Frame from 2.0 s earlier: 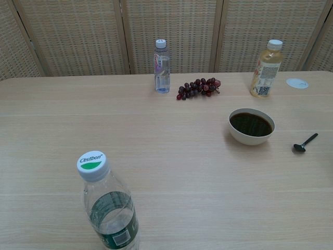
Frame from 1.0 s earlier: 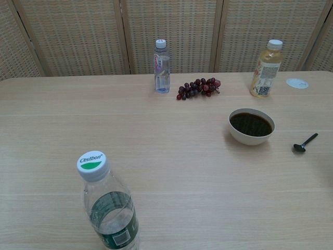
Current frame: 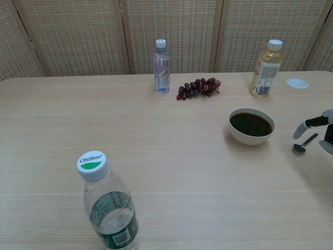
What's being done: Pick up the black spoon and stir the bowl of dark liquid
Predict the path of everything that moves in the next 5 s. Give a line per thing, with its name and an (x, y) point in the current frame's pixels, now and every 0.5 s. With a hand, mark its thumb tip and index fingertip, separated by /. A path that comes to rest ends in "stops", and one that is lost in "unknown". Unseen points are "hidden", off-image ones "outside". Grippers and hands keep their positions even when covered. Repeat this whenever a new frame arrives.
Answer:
black spoon: (305, 143) (305, 143) (305, 144) (302, 141) (301, 140) (302, 140) (306, 144) (312, 153) (314, 156) stops
five-fingered robot hand: (319, 142)/(295, 138) (315, 146)/(293, 144) (313, 150)/(293, 148) (325, 153)/(303, 151) (326, 151)/(304, 148) (327, 152)/(306, 149) (332, 159)/(315, 157) outside outside (325, 151)/(303, 148) (323, 155)/(302, 154)

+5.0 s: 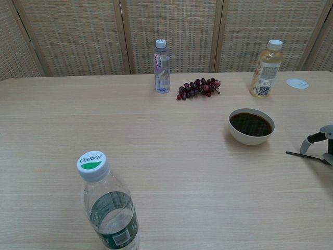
black spoon: (313, 158) (313, 167) (314, 169) (314, 170) (315, 172) (317, 175) stops
five-fingered robot hand: (323, 155)/(302, 154) (324, 165)/(302, 164) (325, 163)/(301, 161) (322, 167)/(299, 166) (322, 174)/(298, 173) (321, 172)/(296, 166) (317, 162)/(296, 148) (316, 165)/(304, 151) (314, 176)/(306, 165) (306, 179)/(301, 172) (306, 182)/(302, 176)

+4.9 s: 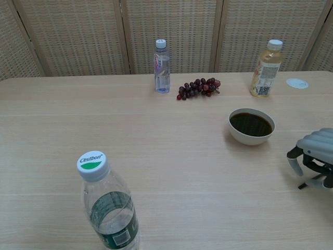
black spoon: (318, 177) (318, 177) (318, 177) (313, 174) (312, 172) (307, 160) (280, 127) (253, 105) (249, 115) (250, 120) (246, 124)
five-fingered robot hand: (305, 182)/(301, 175) (306, 185)/(303, 180) (307, 186)/(304, 183) (304, 184)/(302, 181) (303, 181)/(300, 179) (295, 166)/(292, 164) (272, 121)/(268, 121) (245, 94)/(242, 95) (240, 104)/(237, 104) (241, 110)/(238, 110) (236, 115)/(234, 115)

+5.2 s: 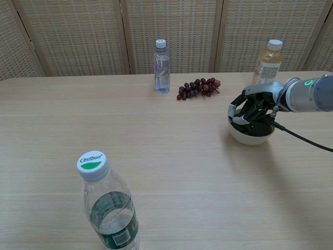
black spoon: (242, 127) (249, 127) (244, 128) (249, 120) (243, 126) (249, 125) (246, 125) (249, 127) (247, 129) (249, 127) (249, 127)
five-fingered robot hand: (233, 119)/(231, 119) (241, 119)/(238, 121) (235, 121)/(232, 122) (240, 112)/(238, 113) (234, 119)/(231, 120) (240, 118)/(237, 120) (237, 118)/(234, 120) (240, 123)/(237, 121) (237, 132)/(232, 122) (239, 132)/(226, 113) (254, 115)/(242, 92)

